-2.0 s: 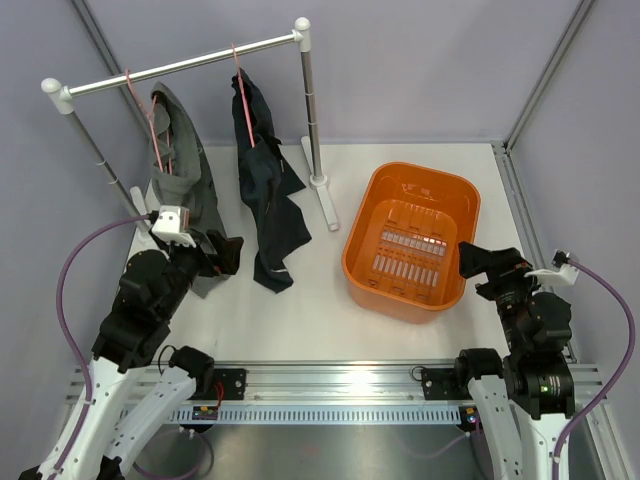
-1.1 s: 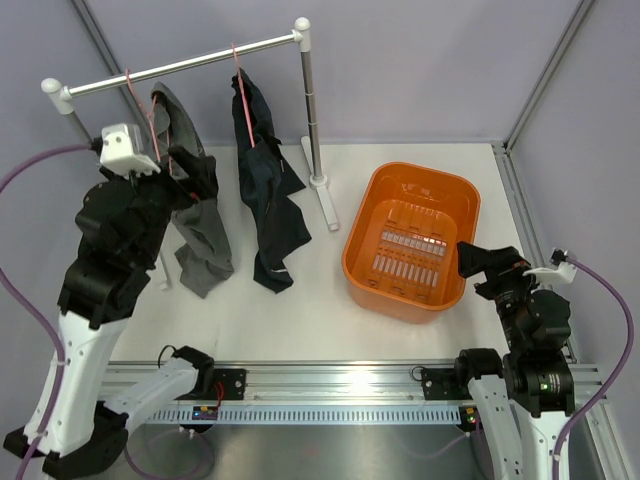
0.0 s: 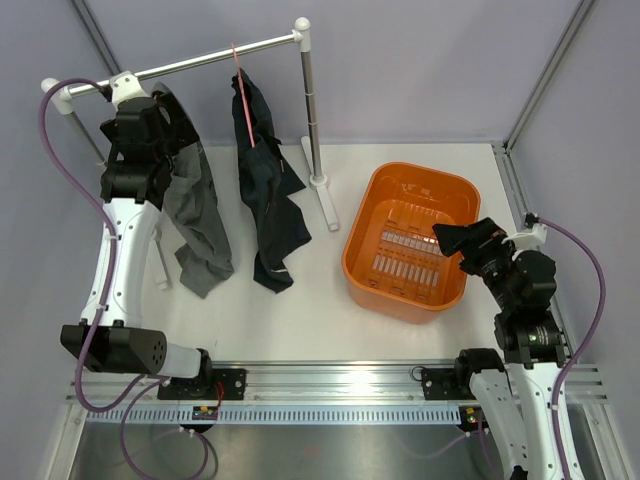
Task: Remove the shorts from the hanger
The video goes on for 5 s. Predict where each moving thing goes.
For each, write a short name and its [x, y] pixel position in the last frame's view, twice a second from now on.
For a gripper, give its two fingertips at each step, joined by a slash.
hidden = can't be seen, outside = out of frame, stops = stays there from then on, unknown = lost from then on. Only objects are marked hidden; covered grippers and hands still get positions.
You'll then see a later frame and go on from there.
grey shorts: [192, 198] [192, 198] [192, 198] [192, 198] [192, 198] [192, 198] [192, 198] [192, 200] [195, 204] [205, 207] [205, 235]
pink wire hanger: hidden hidden hidden hidden hidden hidden hidden hidden hidden [178, 131] [178, 170]
pink wire hanger: [245, 103] [245, 103] [245, 103] [245, 103] [245, 103] [245, 103] [245, 103] [245, 103] [245, 104] [247, 108] [250, 130]
white and silver clothes rack: [195, 140] [195, 140] [195, 140] [195, 140] [195, 140] [195, 140] [195, 140] [195, 140] [195, 140] [196, 144] [194, 168]
robot's left gripper: [144, 144]/[182, 125] [142, 136]/[178, 117] [138, 129]/[166, 113] [140, 121]/[161, 110] [146, 122]/[164, 113] [140, 130]/[160, 119] [142, 118]/[156, 111] [148, 117]/[151, 115] [160, 106]/[161, 106] [175, 118]/[175, 117] [170, 158]/[171, 157]
robot's right gripper: [436, 225]/[457, 239] [430, 224]/[451, 238] [428, 225]/[448, 238] [427, 225]/[448, 238] [425, 228]/[445, 240] [423, 228]/[442, 240] [421, 229]/[441, 241] [420, 229]/[440, 241] [419, 229]/[439, 241] [418, 231]/[439, 240] [411, 227]/[432, 231]

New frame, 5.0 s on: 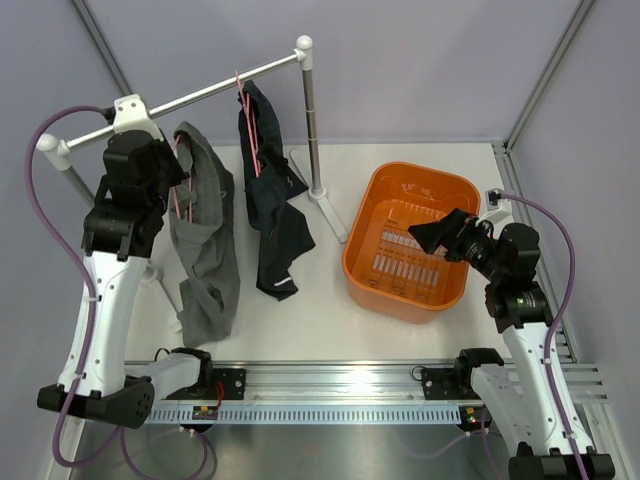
grey shorts: [205, 235] [203, 235] [205, 229] [225, 256] [249, 279] [259, 290] [266, 290] [276, 282] [283, 277] [291, 283] [332, 250]
dark navy shorts: [273, 198] [272, 202] [272, 202] [276, 202] [295, 196] [292, 195] [288, 196] stops
pink wire hanger: [178, 170] [178, 167] [181, 173] [216, 214] [256, 252] [273, 261] [279, 254] [285, 236] [287, 218] [294, 180] [288, 137]
pink wire hanger: [250, 130] [245, 130] [245, 129] [256, 127] [269, 129] [266, 130] stops
robot's left gripper: [171, 156]/[172, 156] [172, 150]/[172, 150] [172, 136]/[172, 136] [215, 200]/[216, 200] [260, 232]/[260, 233] [283, 250]/[283, 250] [286, 243]/[287, 244] [277, 235]/[277, 236] [260, 236]/[260, 236] [277, 179]/[278, 179] [272, 115]/[273, 115]
robot's right gripper: [411, 228]/[433, 232] [404, 226]/[424, 230] [403, 226]/[423, 229] [370, 232]/[392, 228] [330, 245]/[355, 236] [331, 239]/[356, 232] [355, 234]/[356, 234] [365, 202]/[365, 202] [371, 185]/[371, 185] [356, 206]/[356, 206] [366, 169]/[366, 169]

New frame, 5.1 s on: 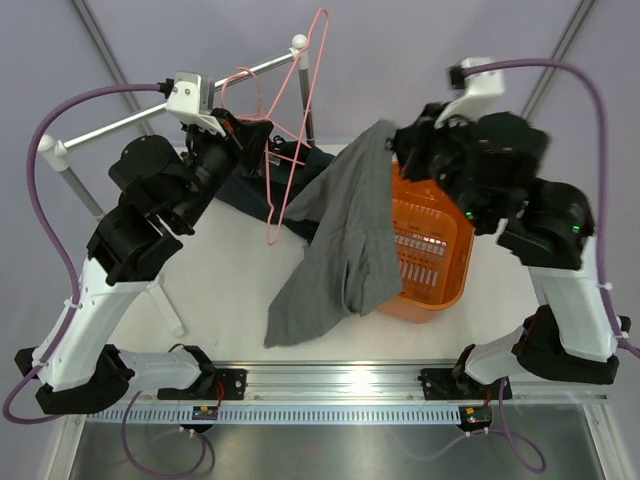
grey shorts: [342, 240] [478, 173] [459, 196] [407, 235] [402, 252] stops
pink wire hanger: [285, 128] [287, 164] [269, 165] [232, 173] [208, 190] [203, 168] [198, 155] [192, 159] [189, 169] [186, 178] [181, 180]
robot's left gripper: [270, 122]/[270, 122] [279, 161]/[279, 161] [260, 163]/[261, 163] [220, 169]/[220, 169] [194, 191]/[195, 191] [193, 151]/[194, 151] [186, 123]/[186, 122] [180, 135]/[181, 135] [177, 145]/[177, 145] [173, 151]/[174, 151] [170, 161]/[174, 159]
robot's right gripper: [393, 132]/[393, 132] [575, 56]/[575, 56] [443, 86]/[443, 86] [430, 184]/[431, 184] [406, 214]/[428, 218] [396, 217]/[426, 222] [395, 216]/[425, 221] [394, 223]/[423, 227] [394, 227]/[423, 231] stops

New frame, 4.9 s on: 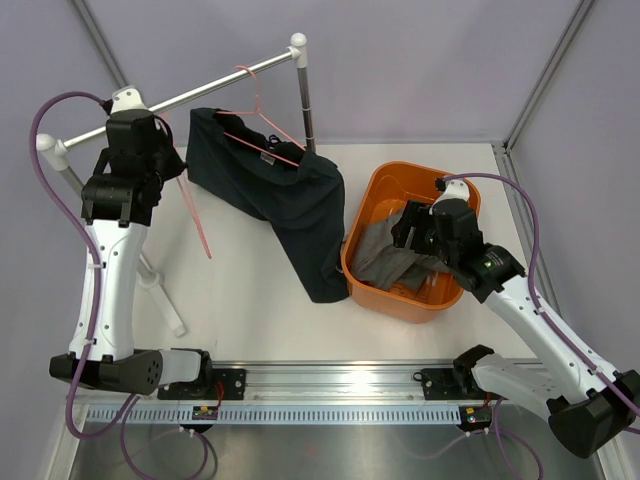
dark navy shorts: [281, 192] [281, 192] [281, 192] [281, 192] [281, 192] [280, 191] [283, 198] [283, 199] [276, 209] [264, 274] [267, 298]
pink wire hanger: [183, 180] [173, 180] [180, 172] [176, 173] [171, 173] [175, 167] [175, 169] [175, 171] [177, 173] [175, 179] [175, 178]
pink wire hanger: [258, 127] [258, 127] [258, 127] [258, 127] [258, 127] [257, 126] [259, 126] [257, 122] [249, 132] [260, 185] [281, 212]
robot's left gripper: [170, 158]/[174, 156] [147, 165]/[157, 161] [163, 164]/[177, 159] [253, 142]/[278, 137] [245, 108]/[271, 98] [237, 111]/[260, 101] [247, 109]/[254, 106] [250, 107]/[251, 106] [242, 99]/[243, 99] [275, 165]/[276, 165] [295, 195]/[296, 195]
robot's right gripper: [394, 229]/[422, 233] [394, 230]/[422, 233] [394, 230]/[422, 234] [397, 231]/[426, 235] [400, 231]/[430, 233] [399, 232]/[429, 233] [399, 231]/[429, 232] [398, 230]/[429, 232] [399, 230]/[429, 232] [401, 221]/[432, 222] [350, 216]/[380, 211]

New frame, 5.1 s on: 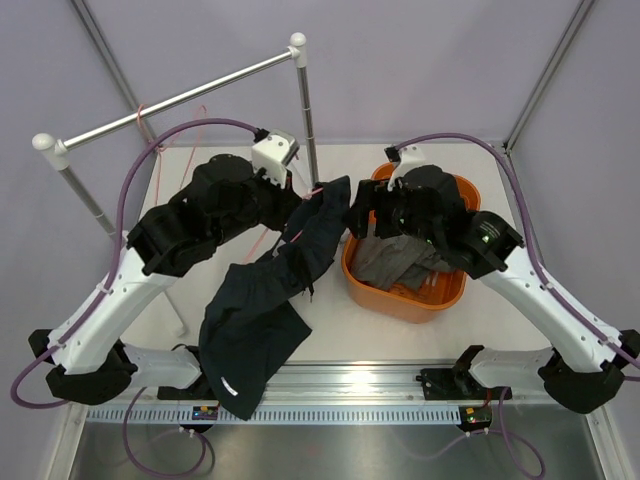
dark navy shorts: [268, 300] [272, 302] [276, 303] [279, 296] [276, 296] [268, 298] [291, 289] [331, 264] [403, 206] [438, 195] [430, 203]
pink wire hanger: [284, 215] [295, 222] [305, 227] [305, 216] [302, 221] [291, 217] [293, 190] [290, 168] [273, 170] [270, 183] [270, 186]
robot's left gripper: [300, 199]/[300, 199] [317, 210]/[318, 210] [322, 210]/[323, 210] [312, 208]/[313, 208] [307, 219]/[308, 220] [291, 216]/[292, 217] [298, 171]/[299, 172] [289, 118]/[290, 118] [274, 126]/[275, 126] [273, 144]/[274, 144] [272, 144]/[272, 144]
robot's right gripper: [345, 217]/[375, 212] [333, 215]/[364, 210] [346, 211]/[353, 210] [363, 194]/[363, 194] [366, 184]/[366, 184] [361, 189]/[361, 189] [352, 207]/[352, 207] [378, 166]/[378, 166] [485, 68]/[485, 68] [525, 22]/[525, 22] [484, 43]/[484, 43]

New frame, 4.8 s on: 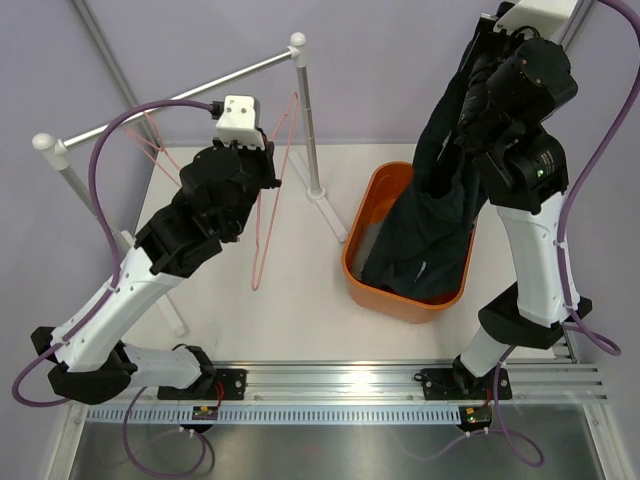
dark navy shorts: [435, 195] [421, 219] [414, 241] [410, 246] stops
pink wire hanger: [270, 185] [269, 189] [262, 200] [254, 204] [244, 177] [235, 157] [235, 152] [229, 155] [228, 151] [233, 149] [220, 152]
robot's left gripper: [271, 143]/[272, 143] [271, 146]/[272, 146] [265, 155]/[266, 155] [255, 169]/[256, 169] [243, 132]/[244, 131] [225, 117]/[226, 117] [225, 122]/[226, 122] [225, 123]/[226, 123] [211, 134]/[225, 130] [201, 134]/[220, 129] [262, 175]/[295, 185]
robot's right gripper: [502, 26]/[502, 26] [452, 142]/[452, 142] [418, 209]/[418, 209] [402, 214]/[430, 221] [414, 192]/[450, 200] [414, 195]/[450, 201] [409, 198]/[445, 204] [407, 203]/[442, 208] [407, 203]/[442, 208] [408, 203]/[444, 208] [421, 208]/[458, 213]

